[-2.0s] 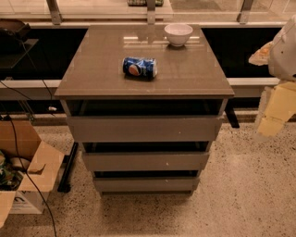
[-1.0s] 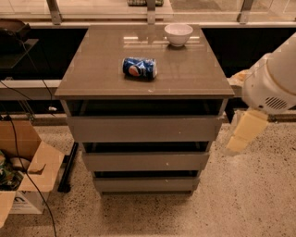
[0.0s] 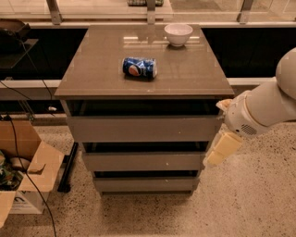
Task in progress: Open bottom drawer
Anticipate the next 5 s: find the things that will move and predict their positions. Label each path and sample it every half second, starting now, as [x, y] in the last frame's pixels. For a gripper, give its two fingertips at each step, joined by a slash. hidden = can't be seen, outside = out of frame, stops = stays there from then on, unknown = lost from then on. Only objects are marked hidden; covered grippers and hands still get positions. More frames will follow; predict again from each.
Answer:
robot gripper: [207, 165]/[217, 105] [195, 175]/[205, 118] [183, 185]/[192, 131] [177, 188]/[188, 142] [176, 192]/[186, 151] [176, 194]/[186, 154] [174, 201]/[186, 162] [173, 207]/[188, 169] [172, 208]/[189, 174] [171, 211]/[191, 181] [168, 211]/[188, 183]

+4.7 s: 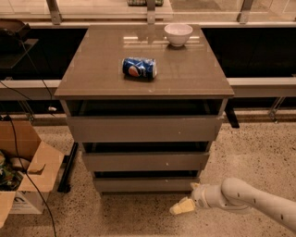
gray drawer: [146, 182] [146, 182] [146, 182] [146, 182] [146, 182] [146, 182] [146, 183] [146, 185] [146, 188] stops
robot gripper: [171, 212]/[191, 184] [166, 210]/[187, 183] [162, 209]/[183, 182] [157, 205]/[178, 179] [155, 199]/[176, 175] [154, 193]/[175, 172] [156, 188]/[172, 173] [159, 186]/[168, 177] [160, 189]/[167, 181] [159, 191]/[168, 182] [159, 195]/[167, 185]

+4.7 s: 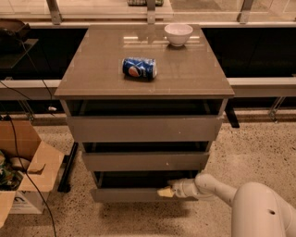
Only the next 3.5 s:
gray drawer: [146, 189] [146, 190] [146, 191] [146, 193] [146, 196] [146, 200] stops
robot gripper: [158, 192]/[168, 182] [160, 197]/[167, 186] [162, 201]/[166, 190] [163, 208]/[167, 194] [163, 219]/[171, 197] [164, 230]/[175, 202] [164, 234]/[176, 205] [164, 234]/[176, 205]

